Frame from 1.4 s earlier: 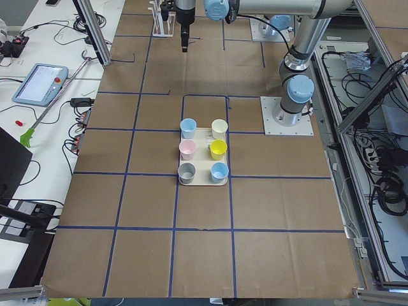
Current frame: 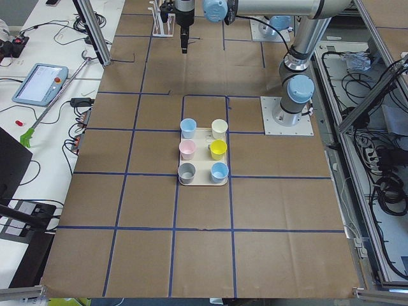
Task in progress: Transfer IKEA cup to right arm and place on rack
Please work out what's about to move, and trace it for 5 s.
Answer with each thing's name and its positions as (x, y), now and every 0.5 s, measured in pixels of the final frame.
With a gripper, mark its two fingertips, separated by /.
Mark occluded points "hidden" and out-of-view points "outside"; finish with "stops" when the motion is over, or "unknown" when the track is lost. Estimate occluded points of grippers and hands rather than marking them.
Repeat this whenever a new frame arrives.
light blue cup: (188, 128) (188, 128) (188, 128) (188, 128) (188, 128) (188, 128) (188, 128) (188, 128) (188, 128) (186, 126) (177, 111)
robot's left gripper: (185, 54)/(185, 41) (186, 61)/(186, 48) (192, 87)/(192, 72) (192, 103)/(192, 88) (190, 115)/(190, 100) (188, 123)/(188, 108) (190, 127)/(190, 113) (191, 128)/(191, 115) (191, 125)/(190, 121) (187, 120)/(187, 120) (179, 105)/(179, 105)
robot's right gripper: outside outside outside outside outside outside outside outside outside outside outside/(188, 0)

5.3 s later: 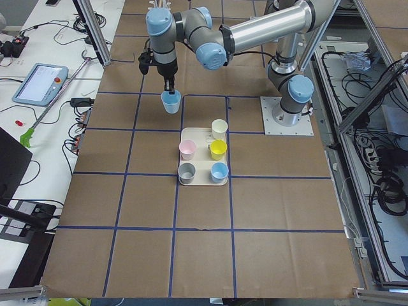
light blue cup: (171, 101) (159, 81) (147, 60) (144, 39) (153, 29) (163, 21) (174, 13) stops
robot's left gripper: (173, 95)/(173, 94) (161, 78)/(161, 77) (151, 55)/(151, 55) (150, 31)/(150, 31) (165, 20)/(166, 20) (178, 15)/(178, 14) (182, 13)/(182, 12) stops
robot's right gripper: outside/(188, 0) outside outside outside/(189, 0) outside/(191, 4) outside/(191, 6) outside/(188, 10) outside/(183, 13) (171, 1)/(181, 15) (169, 3)/(179, 18) (167, 5)/(177, 20)

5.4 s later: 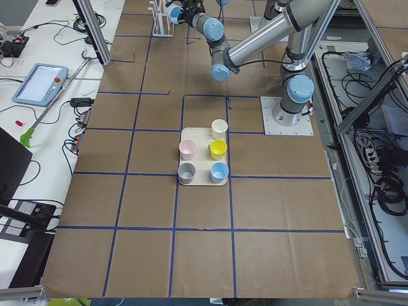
light blue cup: (174, 13) (174, 13) (174, 13) (174, 13) hidden hidden hidden hidden (147, 1) (147, 3) (149, 9)
robot's left gripper: (182, 12)/(182, 12) (182, 12)/(182, 12) (178, 13)/(186, 10) (173, 14)/(188, 7) (164, 23)/(179, 14) (154, 44)/(165, 32) (152, 68)/(159, 55) (164, 62)/(167, 49) (186, 54)/(188, 42) (193, 56)/(193, 43) (201, 76)/(199, 62)
robot's right gripper: (167, 8)/(176, 20) (168, 9)/(175, 19) (168, 9)/(175, 19) (167, 8)/(174, 18) outside/(166, 8) outside outside outside outside outside (144, 2)/outside

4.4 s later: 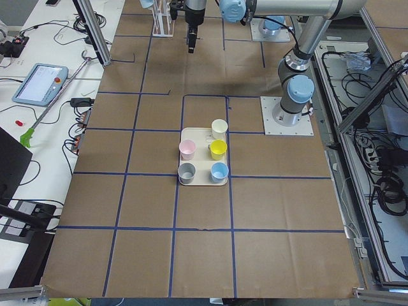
light blue cup: (147, 2) (149, 8) (151, 12) stops
cream cup: (219, 129) (219, 129) (219, 129) (219, 129) (219, 129) (219, 129) (219, 130) (219, 130) (216, 131) (204, 125) (183, 111)
robot's left gripper: (192, 54)/(193, 42) (199, 73)/(197, 59) (217, 97)/(214, 82) (221, 110)/(219, 95) (220, 119)/(219, 105) (220, 125)/(219, 111) (218, 129)/(218, 115) (219, 130)/(219, 121) (218, 126)/(218, 125) (209, 119)/(209, 119) (191, 102)/(191, 101)
robot's right gripper: outside (144, 2)/outside (145, 2)/outside outside outside outside outside outside stops

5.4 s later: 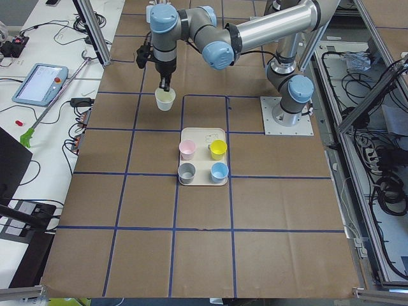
cream cup: (165, 99) (148, 76) (140, 46) (144, 24) (156, 18) (167, 13) (172, 10) stops
robot's left gripper: (166, 90)/(166, 89) (145, 59)/(145, 59) (144, 27)/(144, 27) (156, 15)/(157, 15) (171, 14)/(171, 14) (179, 10)/(179, 10) (182, 11)/(182, 11) stops
robot's right gripper: outside outside outside outside/(180, 0) outside/(181, 6) outside/(184, 11) outside/(182, 13) (169, 1)/(178, 16) (168, 2)/(178, 17) (168, 5)/(178, 19) (169, 7)/(176, 18)

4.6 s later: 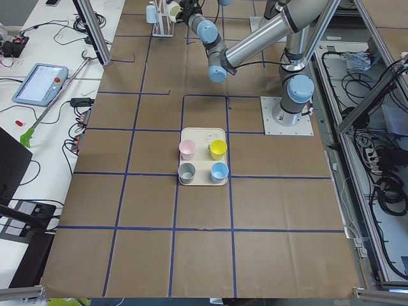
robot's left gripper: (182, 10)/(183, 10) (182, 10)/(183, 10) (177, 12)/(186, 8) (171, 16)/(187, 9) (160, 28)/(175, 18) (148, 40)/(159, 27) (145, 53)/(152, 39) (159, 52)/(162, 37) (178, 54)/(180, 40) (186, 55)/(187, 42) (187, 54)/(188, 41)
robot's right gripper: (168, 5)/(177, 19) (169, 7)/(176, 18) (169, 7)/(176, 18) (167, 5)/(174, 16) outside/(165, 6) outside outside outside outside outside outside

